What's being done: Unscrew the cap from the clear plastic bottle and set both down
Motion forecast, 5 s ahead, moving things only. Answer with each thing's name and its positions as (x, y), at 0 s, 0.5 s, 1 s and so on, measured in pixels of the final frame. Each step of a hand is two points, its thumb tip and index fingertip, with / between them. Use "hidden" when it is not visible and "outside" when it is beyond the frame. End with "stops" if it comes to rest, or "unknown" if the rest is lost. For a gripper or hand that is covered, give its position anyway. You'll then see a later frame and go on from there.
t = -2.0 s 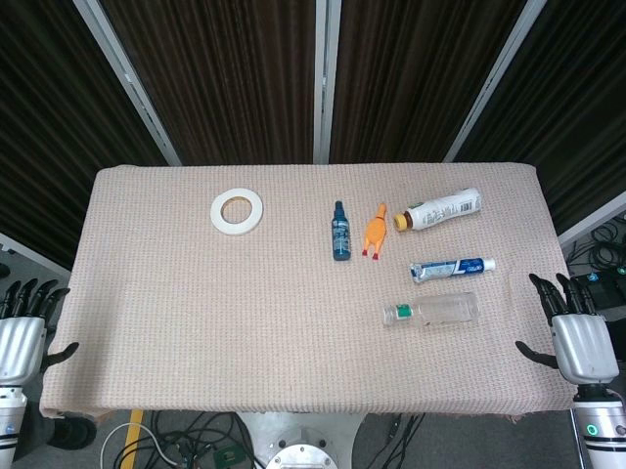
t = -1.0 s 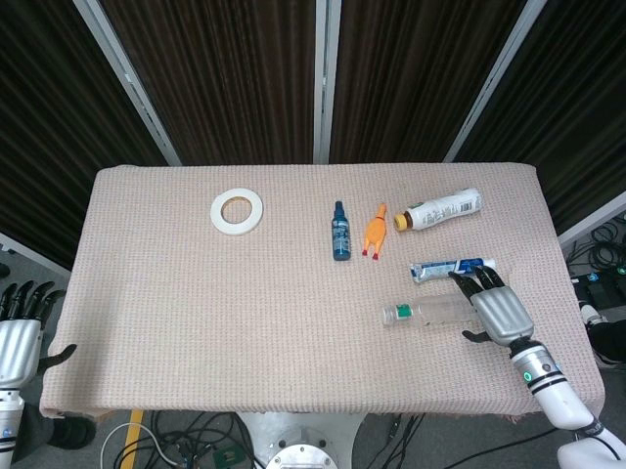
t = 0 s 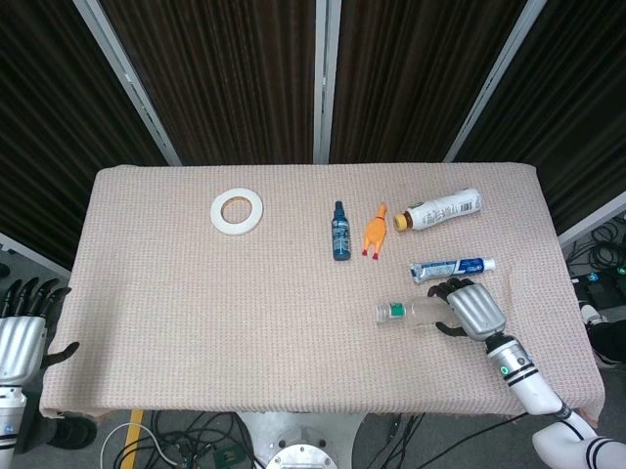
clear plastic bottle: (426, 310) (374, 310) (312, 307) (294, 303) (289, 305) stops
white bottle cap: (380, 314) (325, 315) (263, 314) (245, 309) (240, 311) (239, 310) (239, 309) (237, 311) stops
left robot hand: (78, 344)/(69, 289) (120, 325)/(119, 270) (191, 317)/(198, 262) (225, 320)/(234, 265) (234, 321)/(244, 266) (237, 322)/(245, 265) (232, 320)/(238, 264) (235, 323)/(241, 265) stops
right robot hand: (436, 323)/(428, 295) (382, 325)/(373, 294) (321, 321)/(311, 290) (303, 318)/(293, 287) (300, 319)/(288, 288) (298, 320)/(287, 288) stops

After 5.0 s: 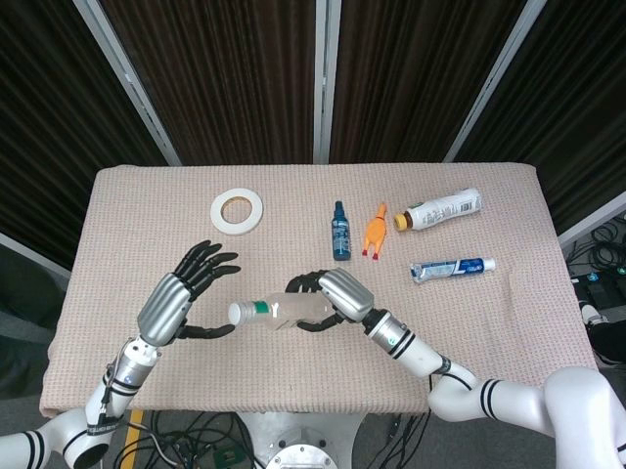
clear plastic bottle: (288, 309) (288, 309) (289, 308) (289, 308) (289, 307) (288, 307) (288, 308) (291, 305) (313, 300) (331, 294) (332, 298)
white bottle cap: (237, 314) (237, 314) (238, 312) (238, 313) (238, 312) (238, 312) (237, 312) (230, 309) (201, 302) stops
left robot hand: (234, 326)/(240, 269) (234, 328)/(241, 271) (229, 330)/(239, 285) (230, 326)/(241, 295) (231, 324)/(242, 298) (234, 324)/(243, 299) (235, 324)/(243, 301) (228, 321)/(236, 298) (198, 313)/(206, 292) (188, 315)/(197, 290) (164, 310)/(168, 260)
right robot hand: (297, 324)/(286, 292) (297, 323)/(286, 292) (299, 323)/(287, 291) (299, 323)/(287, 291) (299, 321)/(287, 289) (298, 322)/(286, 290) (297, 323)/(285, 291) (301, 320)/(290, 288) (330, 313)/(317, 283) (350, 307)/(337, 275) (359, 307)/(340, 264)

